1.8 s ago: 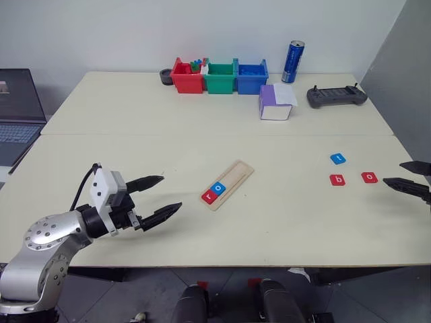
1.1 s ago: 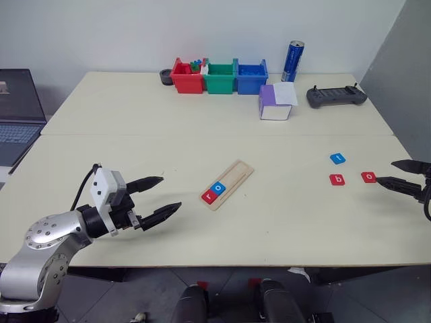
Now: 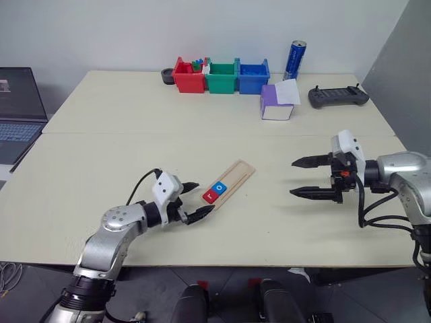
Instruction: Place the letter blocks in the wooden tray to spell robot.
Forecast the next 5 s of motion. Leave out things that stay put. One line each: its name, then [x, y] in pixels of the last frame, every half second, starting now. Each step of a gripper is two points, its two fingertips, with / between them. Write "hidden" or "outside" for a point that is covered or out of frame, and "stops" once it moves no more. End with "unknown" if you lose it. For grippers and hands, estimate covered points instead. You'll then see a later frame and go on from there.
wooden tray: [227, 185] [227, 185] [227, 185] [230, 185] [232, 185] [242, 191] [256, 199] [268, 204] [276, 208] [279, 209] [280, 209]
red letter r block: [209, 196] [209, 196] [209, 196] [212, 195] [215, 193] [220, 194] [228, 196] [239, 201] [248, 206] [252, 207] [253, 207]
blue letter o block: [218, 188] [218, 188] [218, 188] [221, 187] [224, 186] [233, 190] [244, 195] [255, 201] [264, 206] [267, 207] [268, 207]
left gripper: [199, 184]/[215, 206] [203, 186]/[220, 207] [207, 187]/[224, 207] [206, 188]/[224, 206] [205, 188]/[223, 205] [215, 187]/[225, 209] [229, 186]/[230, 213] [241, 192]/[241, 218] [249, 196]/[251, 222] [253, 196]/[255, 223] [255, 194]/[257, 223]
right gripper: [292, 164]/[290, 191] [288, 165]/[286, 192] [285, 165]/[284, 192] [285, 163]/[283, 190] [284, 160]/[283, 188] [305, 166]/[303, 194] [331, 172]/[329, 201] [346, 170]/[342, 198] [350, 171]/[345, 200] stops

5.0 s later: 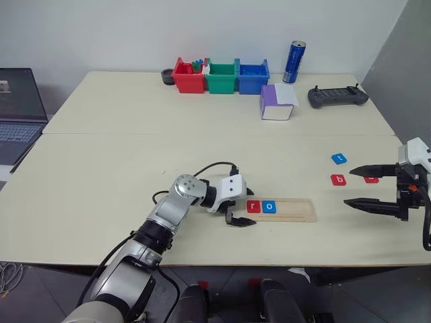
left gripper: [255, 194]/[257, 223] [243, 183]/[246, 213] [231, 171]/[236, 203] [202, 172]/[208, 202] [185, 172]/[192, 203] [194, 173]/[203, 204] [193, 179]/[202, 209] [192, 182]/[201, 213] [194, 184]/[203, 215] [195, 184]/[204, 215] [196, 181]/[204, 212]
right gripper: [349, 172]/[343, 201] [349, 171]/[343, 200] [349, 170]/[343, 199] [362, 171]/[353, 198] [373, 173]/[361, 197] [366, 172]/[355, 195] [373, 174]/[359, 195] [374, 175]/[356, 191] [360, 174]/[338, 186] [348, 175]/[324, 181] [345, 180]/[327, 183]

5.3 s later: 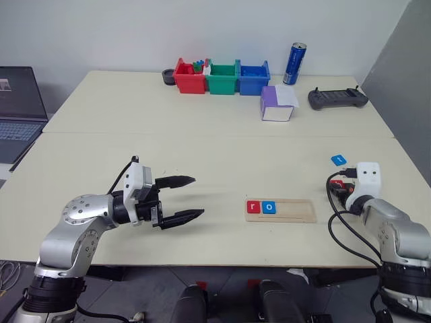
red letter b block: [337, 185] [354, 209] [350, 211] [352, 212] [352, 212] [352, 212] [352, 212] [341, 215] [344, 217] [346, 217] [347, 218]
left gripper: [196, 180]/[205, 210] [202, 180]/[209, 211] [205, 186]/[211, 218] [201, 192]/[205, 224] [201, 193]/[204, 226] [197, 196]/[201, 229] [195, 194]/[199, 227] [195, 193]/[199, 227] [195, 192]/[200, 225] stops
right gripper: [343, 184]/[330, 186] [360, 209]/[345, 210] [357, 209]/[339, 210] [359, 202]/[331, 209] [352, 195]/[346, 220] [352, 192]/[356, 219] [352, 199]/[357, 226] [349, 213]/[349, 216] [355, 209]/[353, 223] [359, 205]/[355, 230] [355, 209]/[343, 231]

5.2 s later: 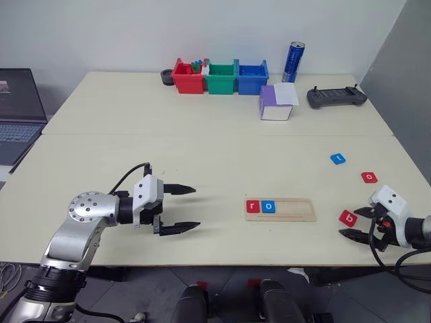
red letter b block: [348, 218] [347, 217] [330, 198] [295, 202] [284, 204] [282, 207] [279, 206] [276, 206] stops
left gripper: [197, 190]/[201, 223] [197, 190]/[201, 222] [199, 191]/[204, 223] [204, 194]/[207, 228] stops
right gripper: [354, 211]/[339, 231] [352, 212]/[342, 224] [333, 192]/[328, 206] [295, 194]/[296, 210] [284, 196]/[285, 211] [281, 199]/[283, 214] [278, 199]/[280, 214] [274, 199]/[276, 213] [275, 199]/[277, 213] [274, 198]/[277, 214] [273, 193]/[277, 218]

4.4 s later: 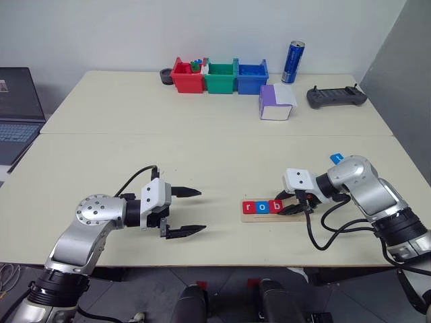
left gripper: [202, 193]/[207, 226] [202, 194]/[206, 227] [201, 194]/[206, 227] [201, 194]/[206, 227] [201, 194]/[206, 227] [201, 194]/[205, 227] [201, 193]/[206, 226] [202, 192]/[206, 224] [205, 188]/[208, 220] [208, 188]/[211, 221] [211, 189]/[213, 222]
right gripper: [275, 199]/[277, 213] [273, 194]/[277, 217] [273, 197]/[278, 222] [275, 211]/[278, 224] [274, 214]/[275, 220] [272, 213]/[273, 216] [281, 199]/[282, 201] [314, 173]/[310, 179] [367, 173]/[347, 186] [392, 171]/[366, 178] [399, 166]/[370, 168]

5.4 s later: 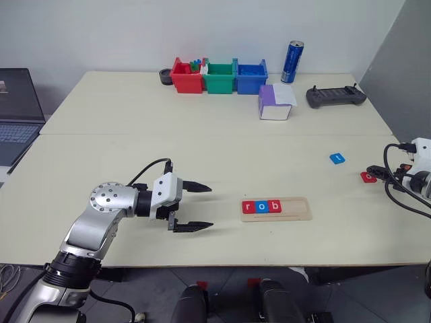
red letter o block: [369, 178] [369, 178] [369, 178] hidden hidden [371, 177] [349, 197] [347, 202] [343, 209] stops
right gripper: [396, 168]/[367, 170] [387, 171]/[358, 174] [389, 169]/[360, 172] [386, 170]/[358, 172] [383, 174]/[355, 176] [377, 175]/[364, 177] [364, 188]/[351, 190] [357, 196]/[338, 199] [360, 196]/[333, 200] [374, 166]/[352, 183] [357, 164]/[344, 186]

